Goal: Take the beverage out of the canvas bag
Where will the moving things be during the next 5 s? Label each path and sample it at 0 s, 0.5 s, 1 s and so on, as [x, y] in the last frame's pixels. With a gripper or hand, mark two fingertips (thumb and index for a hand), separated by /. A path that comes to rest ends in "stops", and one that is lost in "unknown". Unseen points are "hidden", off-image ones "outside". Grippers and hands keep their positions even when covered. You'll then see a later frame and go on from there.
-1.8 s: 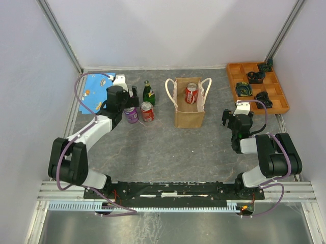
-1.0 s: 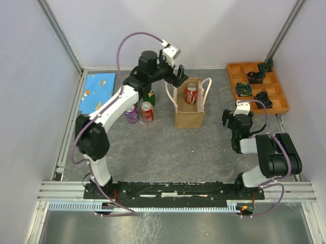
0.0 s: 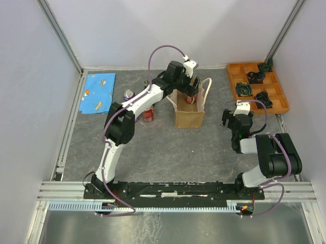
red cola can: [191, 94] [191, 94] [190, 94] [189, 93] [192, 86] [192, 73] hidden hidden hidden hidden [140, 126]
robot's left gripper: [186, 84]/[198, 92] [185, 85]/[197, 92] [184, 92]/[196, 98] [185, 90]/[195, 94] [189, 80]/[199, 84] [187, 72]/[198, 76] [157, 62]/[171, 69] [132, 108]/[145, 112] [130, 123]/[143, 125] [134, 125]/[146, 127] [132, 124]/[148, 125]

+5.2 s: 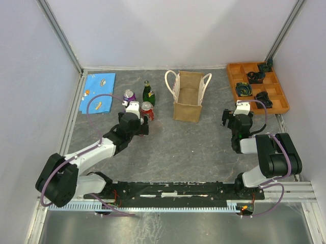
tan canvas bag: [188, 97] [188, 97] [188, 97] [188, 97] [188, 102] [189, 109] stops
robot's left gripper: [131, 123]/[147, 124] [139, 94]/[155, 97] [185, 86]/[185, 86] [196, 96]/[196, 96] [195, 108]/[195, 108] [201, 117]/[201, 117] [198, 95]/[198, 95] [139, 60]/[139, 60] [127, 66]/[127, 66] [126, 74]/[126, 74] [127, 75]/[127, 75]

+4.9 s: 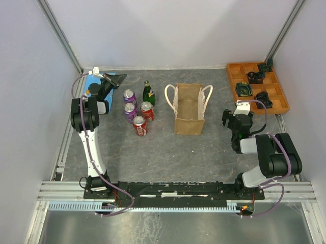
red cola can: [140, 126] [140, 126] [140, 126] [140, 126] [140, 126] [140, 127] [143, 131] [146, 138] [147, 145] stops
tan canvas bag: [190, 109] [190, 109] [190, 109] [190, 109] [190, 109] [190, 109] [190, 110] [193, 111] [201, 114] stops
red cola can: [147, 112] [147, 112] [147, 112] [147, 112] [147, 112] [148, 112] [153, 116] [158, 123] [162, 132] [163, 135] [163, 135]
purple soda can: [131, 113] [131, 113] [131, 113] [132, 113] [133, 113] [135, 114] [140, 119] [145, 125] [149, 132] stops
purple soda can: [130, 99] [130, 99] [130, 99] [133, 99] [138, 100] [142, 101] [147, 105] [154, 112] [158, 120] [157, 123] [157, 123]
green glass bottle: [149, 95] [149, 95] [149, 95] [150, 95] [151, 96] [154, 99] [161, 105] [168, 113] [174, 123] [176, 127] [176, 127]
robot's left gripper: [126, 74]/[126, 74] [132, 77]/[132, 77] [147, 76]/[147, 76] [153, 81]/[153, 81] [162, 87]/[162, 87] [166, 92]/[166, 92] [173, 99]/[173, 99] [181, 109]/[181, 109] [185, 121]/[185, 121] [185, 120]/[185, 120] [167, 97]/[167, 97]

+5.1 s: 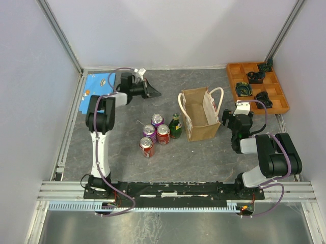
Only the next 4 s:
human hand: outside outside outside outside outside outside outside [189, 173]/[196, 158] [192, 242]/[198, 232]
robot's left gripper: [162, 95]/[162, 95] [136, 102]/[138, 103] [108, 115]/[119, 115] [104, 121]/[120, 120] [103, 116]/[119, 114] stops

